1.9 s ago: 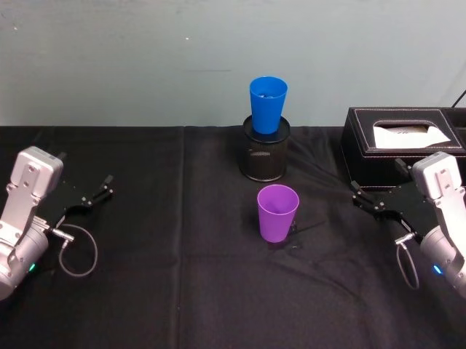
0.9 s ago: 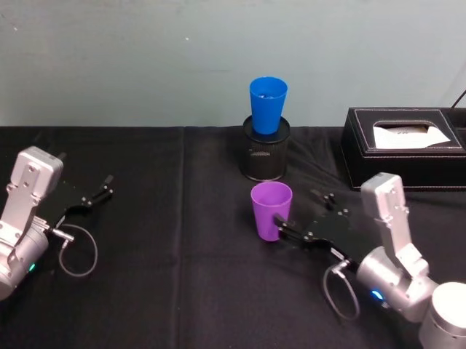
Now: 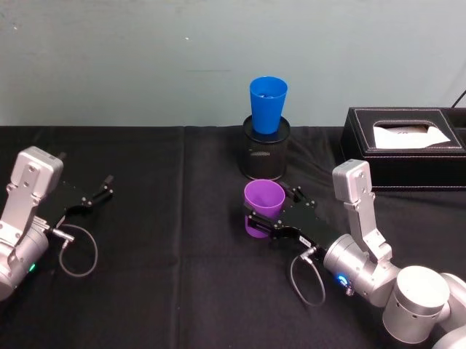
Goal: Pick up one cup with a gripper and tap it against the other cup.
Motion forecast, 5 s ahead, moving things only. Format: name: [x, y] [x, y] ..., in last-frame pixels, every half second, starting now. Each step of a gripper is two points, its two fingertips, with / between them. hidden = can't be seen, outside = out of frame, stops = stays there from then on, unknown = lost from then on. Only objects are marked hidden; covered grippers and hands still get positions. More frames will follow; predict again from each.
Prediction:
purple cup: [263, 207] [269, 192] [285, 162] stops
robot's right gripper: [245, 207]/[280, 187] [247, 203]/[274, 187] [269, 160]/[297, 145] stops

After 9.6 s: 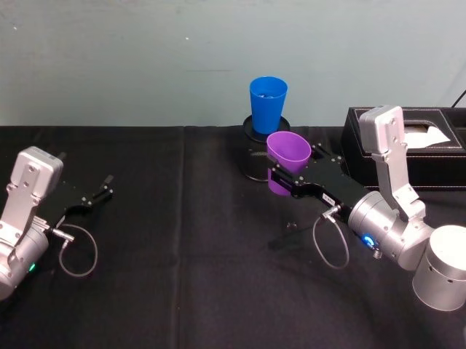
purple cup: [287, 162] [285, 159] [275, 142] [280, 131] stops
robot's right gripper: [270, 160]/[298, 144] [268, 156]/[296, 141] [260, 137]/[287, 124] [265, 125]/[291, 114] stops

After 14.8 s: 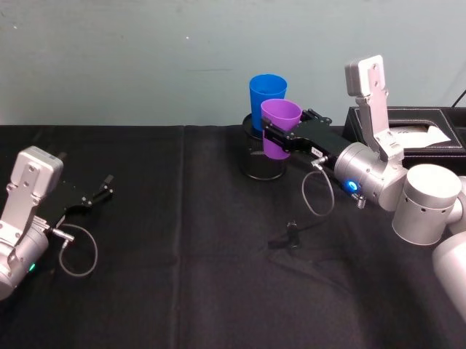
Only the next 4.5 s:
purple cup: [280, 128] [280, 128] [280, 128] [280, 128] [280, 128] [272, 152] [270, 188] [274, 208] stops
robot's right gripper: [264, 122]/[290, 111] [264, 122]/[290, 111] [264, 122]/[290, 111] [264, 122]/[290, 111] [264, 122]/[290, 111] [260, 135]/[286, 123] [253, 199]/[279, 184] [256, 202]/[291, 182] [304, 170]/[347, 158] [320, 172]/[364, 163]

